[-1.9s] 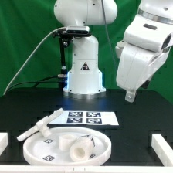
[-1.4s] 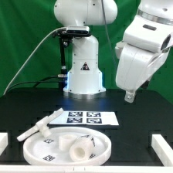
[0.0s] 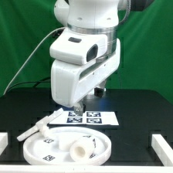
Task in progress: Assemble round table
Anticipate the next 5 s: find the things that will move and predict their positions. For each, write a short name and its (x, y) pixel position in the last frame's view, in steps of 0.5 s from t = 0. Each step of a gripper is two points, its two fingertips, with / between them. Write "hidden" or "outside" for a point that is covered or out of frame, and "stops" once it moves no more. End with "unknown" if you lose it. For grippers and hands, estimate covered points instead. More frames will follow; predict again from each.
white round tabletop: (67, 147) (67, 147) (67, 147) (69, 147) (78, 148) (86, 149) (96, 150) (108, 150) (114, 151) stops
white cylindrical table leg: (83, 148) (85, 148) (86, 148) (87, 149) (96, 149) (104, 150) (114, 151) (125, 153) (132, 154) stops
white cross-shaped table base: (41, 125) (41, 125) (41, 125) (42, 126) (49, 126) (56, 127) (65, 128) (76, 129) (82, 129) stops
gripper: (81, 112)/(97, 97) (58, 123)/(74, 111) (51, 135)/(66, 124) (53, 144)/(67, 133) (57, 148)/(72, 137) (61, 146)/(70, 139) (96, 148)/(105, 141) (97, 149)/(106, 142) (107, 150)/(117, 144) (105, 152)/(118, 142) (110, 135)/(130, 126)

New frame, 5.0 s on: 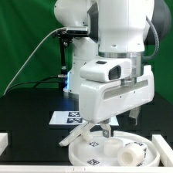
gripper: (110, 135)/(130, 126) (110, 135)/(132, 127) (114, 130)/(146, 127) (115, 132)/(149, 133) (116, 136)/(149, 139) (104, 136)/(135, 141) (104, 140)/(134, 147) (115, 142)/(146, 147) (118, 147)/(150, 153) (120, 154)/(151, 161) (125, 153)/(145, 157)

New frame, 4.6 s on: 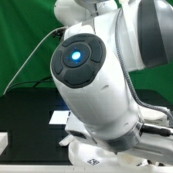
white cylindrical table leg: (132, 154) (133, 153) (127, 113) (128, 103) (116, 94) (118, 102) (120, 110) (118, 113) (117, 119) (116, 120) (116, 122)
gripper: (123, 155)/(148, 160) (126, 149)/(145, 153) (114, 112)/(136, 111) (117, 104)/(139, 102) (106, 90)/(127, 88) (112, 91)/(133, 89) (114, 105)/(133, 105) (106, 106)/(125, 106) (108, 110)/(127, 111) (106, 113)/(126, 114) (106, 113)/(126, 114)

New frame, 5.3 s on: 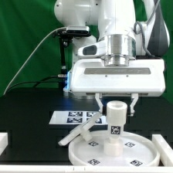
white cylindrical table leg: (116, 122) (115, 127) (115, 128) (115, 128) (116, 128) (116, 128) (113, 128) (113, 128) (113, 129) (112, 129) (112, 130)
gripper: (107, 115)/(127, 115) (106, 119)/(125, 119) (106, 119)/(125, 120) (101, 120)/(130, 121) (108, 117)/(138, 116) (98, 119)/(128, 118) (105, 120)/(123, 119) (105, 120)/(123, 120) (109, 119)/(121, 122) (111, 120)/(117, 123) (106, 117)/(122, 121)

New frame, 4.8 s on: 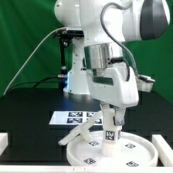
gripper: (110, 120)/(118, 124) (98, 117)/(125, 118) (98, 119)/(129, 117) (103, 120)/(122, 118) (104, 119)/(121, 120) (107, 118)/(115, 122) (102, 119)/(128, 121) (98, 120)/(129, 119) (102, 122)/(126, 119) (105, 121)/(124, 121) (109, 120)/(121, 124)

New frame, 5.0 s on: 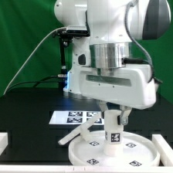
gripper: (109, 120)/(121, 124) (108, 119)/(123, 125) (105, 122)/(135, 123) (106, 124)/(133, 121) (108, 123)/(126, 122) (106, 122)/(124, 124) (109, 121)/(119, 126) (104, 120)/(125, 126) (101, 122)/(129, 124) (101, 124)/(130, 121) (106, 124)/(124, 122)

